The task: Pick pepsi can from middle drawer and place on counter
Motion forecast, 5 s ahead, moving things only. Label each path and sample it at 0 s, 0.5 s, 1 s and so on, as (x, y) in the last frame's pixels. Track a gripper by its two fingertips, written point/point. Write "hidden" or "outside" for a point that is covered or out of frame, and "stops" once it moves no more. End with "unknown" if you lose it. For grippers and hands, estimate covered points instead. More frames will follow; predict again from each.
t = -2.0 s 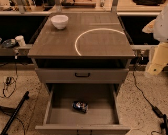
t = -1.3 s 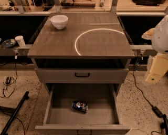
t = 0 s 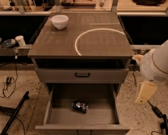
white gripper with yellow fingers: (133, 58)/(137, 103) (131, 62)/(135, 108) (129, 66)/(133, 111) (127, 69)/(131, 113) (124, 73)/(128, 117) (121, 79)/(126, 122) (118, 84)/(123, 126) (112, 90)/(116, 132) (111, 90)/(114, 131) (107, 88)/(111, 126) (102, 84)/(107, 118)

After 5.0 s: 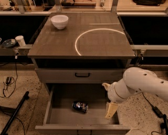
white gripper with yellow fingers: (102, 84)/(107, 118) (102, 84)/(106, 118) (101, 84)/(104, 117) (100, 85)/(103, 116) (99, 85)/(102, 115) (95, 86)/(98, 115) (92, 87)/(95, 115) (91, 88)/(93, 115) (89, 88)/(92, 114) stops

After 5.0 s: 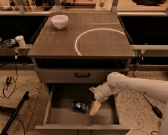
white gripper with yellow fingers: (89, 89)/(91, 115) (90, 89)/(90, 115) (90, 89)/(90, 115) (90, 89)/(89, 117) (90, 89)/(89, 117) (89, 90)/(89, 117) (88, 92)/(87, 118) (86, 92)/(85, 118) (84, 93)/(83, 118) (82, 93)/(81, 117) (82, 93)/(81, 117)

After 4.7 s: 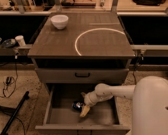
blue pepsi can: (80, 107) (80, 107) (80, 107) (80, 106) (80, 105) (80, 105) (80, 103) (80, 102) (80, 104) (81, 106) (82, 105)
white gripper with yellow fingers: (81, 93)/(81, 117) (82, 94)/(80, 117) (82, 95)/(80, 116) (80, 97)/(79, 113) (79, 100)/(79, 110) (79, 100)/(79, 110) (80, 98)/(79, 108) (80, 97)/(79, 107) (80, 99)/(79, 110) (81, 101)/(80, 112) (81, 99)/(81, 110)

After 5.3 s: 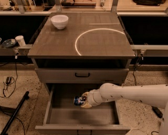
blue pepsi can: (82, 101) (82, 101) (82, 103) (83, 102) (83, 98) (82, 93) (82, 88) (82, 85) (82, 83) (81, 75) (80, 66)
white gripper with yellow fingers: (82, 95)/(81, 107) (82, 96)/(81, 107) (82, 97)/(81, 109) (82, 97)/(82, 109) (82, 93)/(81, 105) (82, 87)/(81, 99) (82, 82)/(81, 95) (82, 79)/(81, 92) (82, 76)/(81, 89) (80, 68)/(80, 82) (79, 59)/(79, 73)

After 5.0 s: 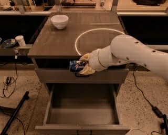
blue pepsi can: (80, 66) (80, 62) (81, 56) (80, 52) (80, 49) (82, 47) (84, 43) (84, 43) (84, 43) (83, 43) (83, 41)
white gripper with yellow fingers: (79, 59)/(79, 73) (79, 55)/(79, 69) (79, 48)/(79, 63) (79, 44)/(79, 59) (78, 41)/(79, 56) (80, 39)/(80, 53) (82, 35)/(82, 48) (82, 35)/(82, 48) (82, 35)/(82, 48) (83, 34)/(82, 51) (85, 28)/(84, 59)

